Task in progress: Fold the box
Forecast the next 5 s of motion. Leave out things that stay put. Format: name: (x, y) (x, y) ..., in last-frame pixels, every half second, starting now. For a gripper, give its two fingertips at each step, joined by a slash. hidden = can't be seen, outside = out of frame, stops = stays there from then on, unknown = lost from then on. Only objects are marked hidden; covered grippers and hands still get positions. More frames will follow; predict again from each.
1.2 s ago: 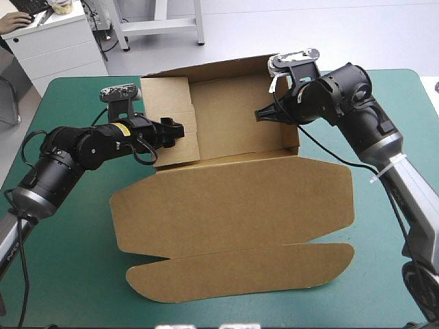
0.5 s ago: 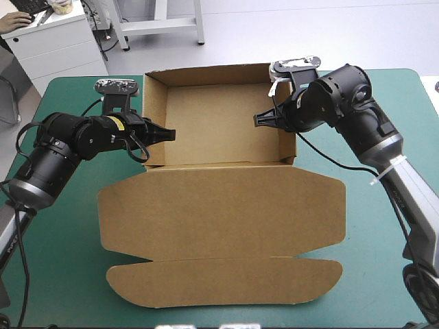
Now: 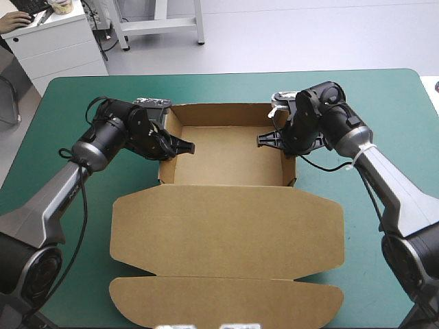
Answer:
brown cardboard box: (228, 223) (236, 225) (240, 225) (241, 223) (241, 223) (241, 223) (258, 214) (300, 197) (375, 180) (385, 182) (379, 184)
left gripper: (167, 148)/(172, 149) (177, 157)/(182, 158) (184, 162)/(190, 163) (178, 138)/(183, 139) (136, 154)/(141, 156) (102, 200)/(106, 202) (89, 223)/(94, 225) (84, 234)/(89, 236) stops
right gripper: (284, 147)/(289, 147) (289, 156)/(294, 156) (282, 161)/(287, 161) (278, 145)/(284, 145) (279, 146)/(286, 145) (276, 159)/(296, 157) (294, 152)/(313, 150) (345, 139)/(351, 139) (435, 142)/(438, 143) outside outside

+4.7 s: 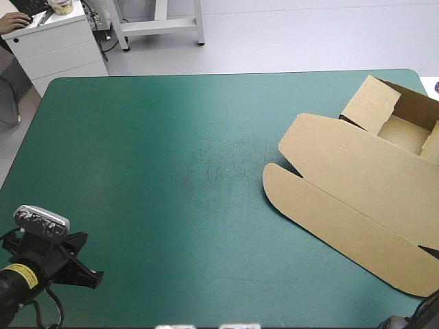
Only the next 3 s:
right gripper: outside outside (376, 112)/(381, 110) (329, 151)/(334, 147) (336, 192)/(341, 189) (348, 218)/(353, 216) (360, 232)/(366, 230)

